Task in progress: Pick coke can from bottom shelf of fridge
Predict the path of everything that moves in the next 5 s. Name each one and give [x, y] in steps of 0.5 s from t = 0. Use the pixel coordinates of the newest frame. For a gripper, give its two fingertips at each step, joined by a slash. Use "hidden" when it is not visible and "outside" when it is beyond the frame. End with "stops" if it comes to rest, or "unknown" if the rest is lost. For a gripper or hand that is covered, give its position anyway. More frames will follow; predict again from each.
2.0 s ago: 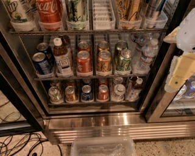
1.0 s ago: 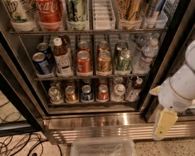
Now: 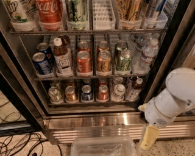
robot gripper: [142, 151]/[138, 108] [130, 153]/[129, 112] [126, 153]/[126, 113] [123, 151]/[125, 113] [114, 147]/[123, 113] [105, 141]/[120, 110] [101, 137]/[119, 108] [100, 135]/[118, 106] [98, 128]/[113, 108] [100, 119]/[107, 111] [101, 112]/[104, 110]

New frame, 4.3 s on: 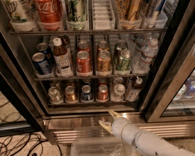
robot gripper: [99, 121]/[108, 111] [101, 114]/[105, 110] [98, 114]/[106, 107] [95, 115]/[108, 104] [95, 111]/[108, 102] [95, 107]/[111, 100] [95, 105]/[112, 99] [94, 103]/[112, 98] [95, 102]/[112, 96] [95, 100]/[112, 94] [96, 97]/[111, 92]

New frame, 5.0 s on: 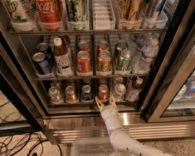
red coke can: [103, 93] [103, 93] [103, 93] [103, 93] [103, 93] [103, 93] [102, 93] [101, 92] [100, 92] [99, 91] [99, 91]
robot gripper: [96, 97]/[111, 92] [96, 95]/[111, 91] [96, 95]/[110, 91] [96, 95]/[110, 91] [96, 94]/[109, 91] [96, 94]/[109, 91] [95, 94]/[109, 90] [94, 94]/[108, 90] [93, 93]/[107, 89] [92, 92]/[106, 88] [91, 92]/[106, 88]

